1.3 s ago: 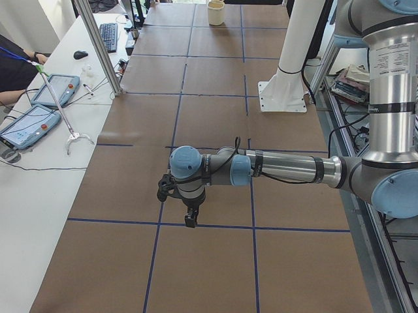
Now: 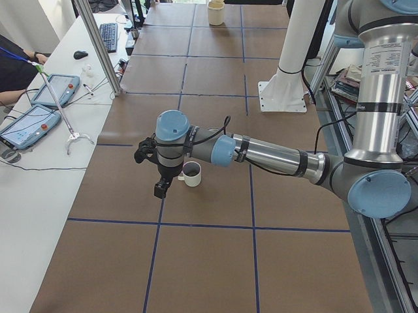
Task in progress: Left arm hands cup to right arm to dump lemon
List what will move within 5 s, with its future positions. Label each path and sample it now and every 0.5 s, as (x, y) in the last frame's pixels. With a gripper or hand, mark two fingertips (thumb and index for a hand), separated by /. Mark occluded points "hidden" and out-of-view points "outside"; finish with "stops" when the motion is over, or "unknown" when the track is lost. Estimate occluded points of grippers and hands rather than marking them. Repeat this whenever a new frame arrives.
white cup with handle: (191, 174) (191, 174) (191, 174) (191, 174) (191, 174) (188, 166) (185, 155) (181, 144) (184, 121) (189, 93) (188, 82)
hand on the left: outside outside outside (26, 61)/(30, 64) (15, 59)/(18, 61) (17, 59)/(20, 62) (23, 60)/(26, 64) (28, 61)/(33, 65) stops
hand on the right: (43, 62)/(48, 63) (37, 58)/(39, 59) (32, 53)/(31, 55) (26, 49)/(22, 52) (26, 62)/(28, 66) (28, 66)/(31, 69) (30, 66)/(33, 70) stops
robot's left gripper: (164, 196)/(176, 176) (170, 195)/(179, 175) (180, 188)/(183, 169) (185, 189)/(188, 173) (190, 186)/(192, 173) (193, 182)/(194, 174) (190, 178)/(190, 177) (184, 159)/(184, 158) (186, 119)/(186, 118) (194, 95)/(194, 94) (196, 80)/(196, 79)
robot's right gripper: outside outside outside outside outside outside outside outside (206, 4)/outside (199, 16)/(189, 11) (199, 40)/(188, 34)

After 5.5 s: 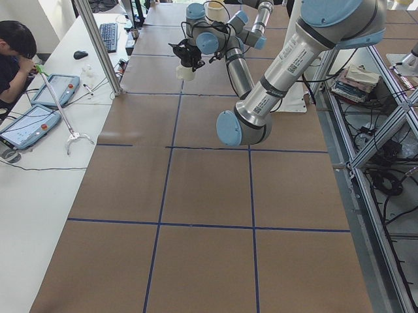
white cup with handle: (186, 72) (189, 69) (192, 67) (195, 65) (198, 63) (200, 62) (202, 61) (204, 60) (201, 56) (196, 52) (194, 38)
hand on the left: (31, 63)/(35, 67) (31, 63)/(35, 67) (31, 63)/(35, 67) (30, 63)/(35, 67) (31, 62)/(35, 67) (30, 62)/(34, 67) (30, 62)/(33, 67) (29, 63)/(33, 67) (30, 66)/(34, 69) (31, 72)/(35, 73) (30, 68)/(34, 69)
robot's left gripper: (194, 72)/(194, 71) (197, 68)/(197, 67) (201, 66)/(200, 66) (204, 64)/(204, 64) (207, 64)/(206, 63) (211, 60)/(210, 60) (214, 58)/(213, 57) (220, 63)/(214, 52) (214, 89)/(211, 74) (208, 111)/(210, 98) (210, 118)/(211, 105)
robot's right gripper: (208, 61)/(198, 54) (210, 65)/(199, 57) (210, 65)/(199, 56) (210, 65)/(199, 56) (209, 64)/(199, 56) (209, 65)/(198, 56) (209, 64)/(199, 56) (210, 66)/(200, 58) (209, 66)/(200, 59) (201, 62)/(195, 57) (186, 52)/(182, 45)

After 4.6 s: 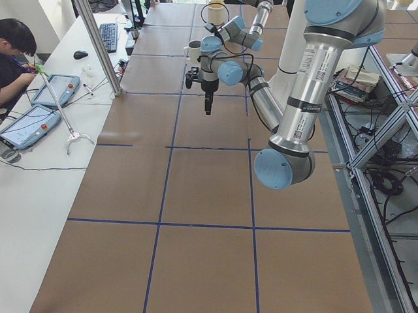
white cup with handle: (195, 51) (194, 34) (194, 17) (197, 7) (206, 4) (214, 2) (215, 3) hidden hidden hidden hidden
hand on the left: (31, 73)/(36, 74) (30, 66)/(33, 68) (28, 60)/(31, 62) (29, 57)/(32, 60) (32, 59)/(37, 62) (36, 61)/(42, 64) (32, 70)/(36, 73) (18, 59)/(20, 59) (3, 44)/(2, 41) (3, 37)/(2, 33) outside
hand on the right: (28, 67)/(32, 70) outside outside outside outside outside (33, 64)/(37, 67) (20, 45)/(21, 45) (4, 22)/(3, 19) (29, 53)/(31, 56) outside
robot's right gripper: (197, 61)/(191, 55) (183, 47)/(180, 40) (189, 25)/(187, 20) (200, 11)/(198, 7) (210, 7)/(207, 4) (216, 3)/(214, 4) (216, 1)/(215, 7) outside/(214, 6) outside/(215, 1) outside outside

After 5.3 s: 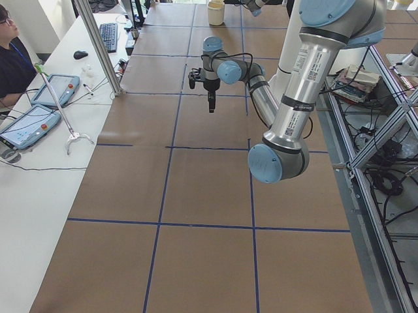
white cup with handle: hidden hidden hidden hidden hidden hidden hidden (189, 7) (179, 45) (181, 60) (185, 70)
robot's left gripper: (212, 112)/(211, 100) (212, 112)/(211, 100) (212, 113)/(211, 100) (212, 113)/(211, 100) (212, 113)/(211, 101) (211, 110)/(210, 98) (207, 100)/(207, 87) (202, 90)/(204, 77) (200, 93)/(202, 80) (200, 82)/(198, 70) (194, 78)/(192, 68)
robot's right gripper: outside outside outside outside outside outside outside (192, 15)/(187, 11) (180, 55)/(175, 48) (178, 72)/(173, 63) (186, 80)/(181, 70)

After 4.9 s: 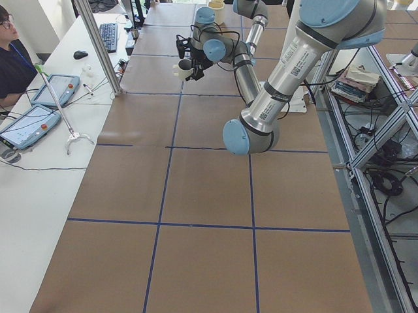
white cup with handle: (184, 69) (187, 72) (189, 74) (189, 75) (189, 75) (189, 75) (189, 76) (181, 78) (172, 84) (164, 91) (178, 112)
robot's left gripper: (196, 78)/(193, 68) (190, 78)/(187, 69) (189, 80)/(187, 71) (191, 80)/(188, 72) (193, 80)/(191, 72) (194, 78)/(194, 76) (194, 78)/(194, 77) (187, 81)/(187, 81) (172, 82)/(172, 82) (168, 95)/(168, 94) (179, 111)/(179, 111)
robot's right gripper: (185, 79)/(180, 69) (191, 83)/(185, 73) (192, 84)/(187, 74) (192, 84)/(187, 74) (192, 83)/(186, 74) (192, 83)/(186, 74) (193, 84)/(187, 73) (193, 84)/(187, 73) (195, 84)/(188, 73) (196, 79)/(190, 69) (183, 73)/(178, 62)

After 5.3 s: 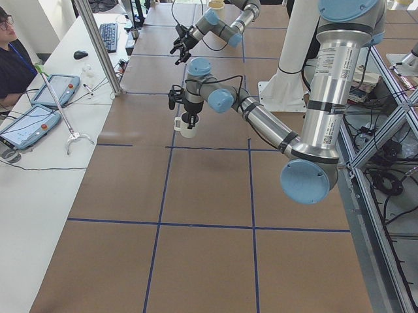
white cup with handle: (187, 125) (193, 143) (199, 161) (200, 170) (199, 175) (198, 179) hidden hidden hidden hidden hidden
hand on the left: outside outside outside outside outside (26, 62)/(31, 64) (19, 62)/(23, 62) (23, 60)/(29, 61) (20, 59)/(23, 59) (17, 58)/(17, 58) (13, 57)/(10, 56)
robot's left gripper: (189, 128)/(189, 127) (199, 152)/(199, 151) (200, 166)/(200, 165) (199, 177)/(199, 176) (192, 186)/(194, 179) (183, 206)/(191, 187) (197, 226)/(203, 203) (198, 228)/(204, 205) (201, 230)/(205, 207) stops
robot's right gripper: (176, 64)/(171, 54) (171, 49)/(168, 40) (169, 28)/(165, 21) (172, 20)/(167, 15) (174, 17)/(169, 12) (179, 11)/(174, 6) (192, 8)/(188, 3) (205, 5)/(203, 0) (215, 1)/outside stops

